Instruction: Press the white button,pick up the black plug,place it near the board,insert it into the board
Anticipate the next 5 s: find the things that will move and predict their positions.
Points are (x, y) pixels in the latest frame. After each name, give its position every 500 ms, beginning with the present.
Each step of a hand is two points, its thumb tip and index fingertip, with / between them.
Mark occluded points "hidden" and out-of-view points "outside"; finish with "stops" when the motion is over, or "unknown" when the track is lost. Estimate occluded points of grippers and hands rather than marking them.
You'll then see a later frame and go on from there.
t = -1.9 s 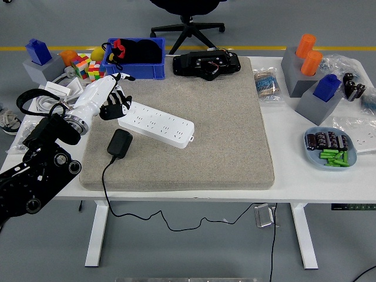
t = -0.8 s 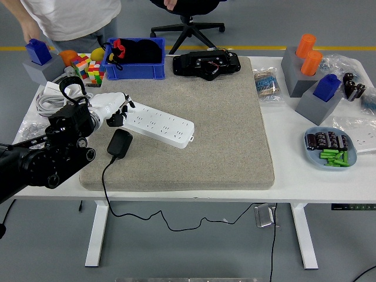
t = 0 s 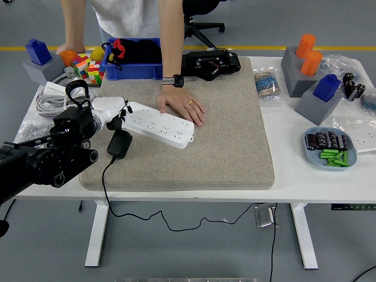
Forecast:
black and white robot hand: (123, 110)/(132, 112) (125, 110)/(132, 113) (129, 111)/(135, 113) (133, 111)/(139, 113) (135, 108)/(141, 110) (135, 103)/(142, 105) (133, 105)/(140, 106) (131, 110)/(138, 112) (131, 112)/(137, 113) (132, 106)/(140, 108) (133, 98)/(141, 98)

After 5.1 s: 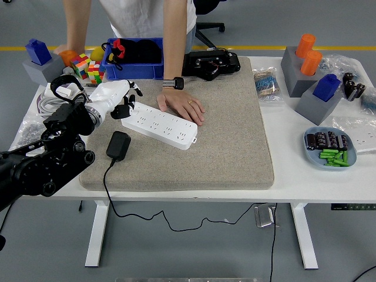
black plug adapter: (119, 146) (119, 146) (119, 146) (119, 146) (119, 146) (121, 146) (120, 143) (129, 139) (126, 131) (129, 135) (127, 140)
black and white robot hand: (133, 96)/(142, 96) (127, 132)/(117, 98) (138, 146)/(119, 112) (127, 159)/(116, 119) (126, 160)/(123, 129) (127, 162)/(124, 131) (126, 158)/(122, 127) (128, 154)/(123, 132) (122, 147)/(117, 132) (129, 149)/(123, 132) (139, 144)/(123, 123)

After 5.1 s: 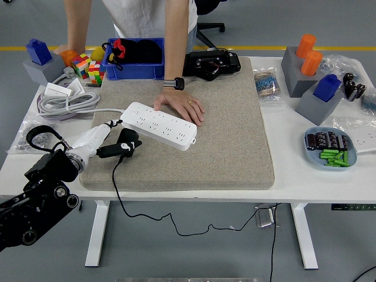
black plug adapter: (127, 142) (127, 142) (127, 144) (127, 145) (128, 143) (128, 142) (130, 132) (136, 123) (139, 122) (136, 125) (134, 125)
black and white robot hand: (141, 142)/(122, 121) (147, 142)/(128, 117) (144, 152)/(133, 127) (140, 149)/(132, 133) (142, 145)/(134, 131) (143, 142)/(135, 129) (146, 132)/(137, 120) (152, 122)/(143, 110) (154, 121)/(145, 111) (152, 124)/(143, 114) (149, 123)/(140, 114)
human hand on the left: (84, 54)/(62, 58) (84, 54)/(62, 58) (84, 54)/(62, 58) (84, 54)/(62, 58) (84, 54)/(62, 58) (82, 49)/(63, 51) (86, 44)/(78, 46) (121, 94)/(107, 106) (128, 100)/(111, 113) stops

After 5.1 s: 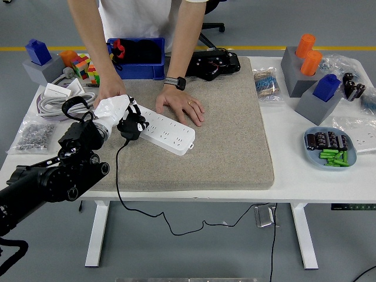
black and white robot hand: (148, 123)/(139, 114) (147, 123)/(140, 111) (149, 123)/(142, 102) (149, 125)/(141, 98) (149, 127)/(139, 98) (146, 130)/(137, 101) (141, 133)/(135, 105) (137, 138)/(131, 111) (140, 141)/(128, 116) (142, 139)/(130, 115) (143, 136)/(132, 113)
human hand on the right: (159, 113)/(185, 125) (159, 113)/(183, 125) (159, 113)/(183, 125) (156, 112)/(180, 122) (143, 110)/(163, 120) (133, 110)/(147, 125) (143, 110)/(159, 125) (158, 110)/(179, 122) (155, 110)/(178, 123) stops

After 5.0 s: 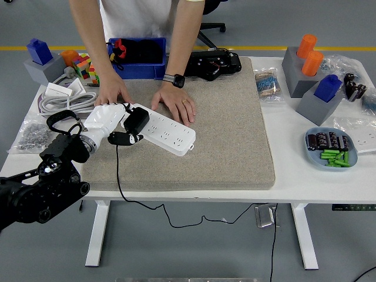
black and white robot hand: (143, 136)/(132, 113) (144, 136)/(133, 113) (138, 135)/(127, 114) (134, 116)/(129, 90) (103, 90)/(89, 65) (56, 74)/(34, 54) (18, 68)/(4, 51) (7, 66)/(0, 50) (8, 67)/(0, 51) (9, 71)/(0, 55) (13, 75)/(0, 59)
human hand on the left: (133, 104)/(115, 111) (131, 102)/(116, 109) (127, 100)/(113, 108) (120, 87)/(111, 101) outside outside outside outside outside outside outside
human hand on the right: (153, 109)/(178, 122) (153, 109)/(178, 122) (150, 109)/(175, 121) (150, 109)/(170, 121) (151, 104)/(169, 119) (89, 43)/(99, 52) outside outside outside outside outside

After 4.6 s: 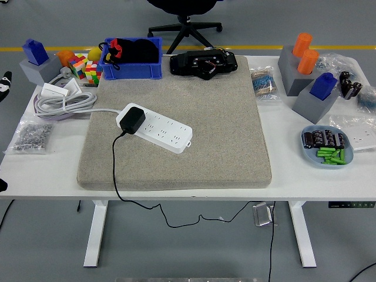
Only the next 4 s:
black and white robot hand: (9, 72)/(0, 56) (14, 75)/(0, 60) (14, 77)/(0, 62) (16, 79)/(0, 64) (15, 79)/(0, 65) (16, 79)/(0, 65) (18, 81)/(1, 69) stops

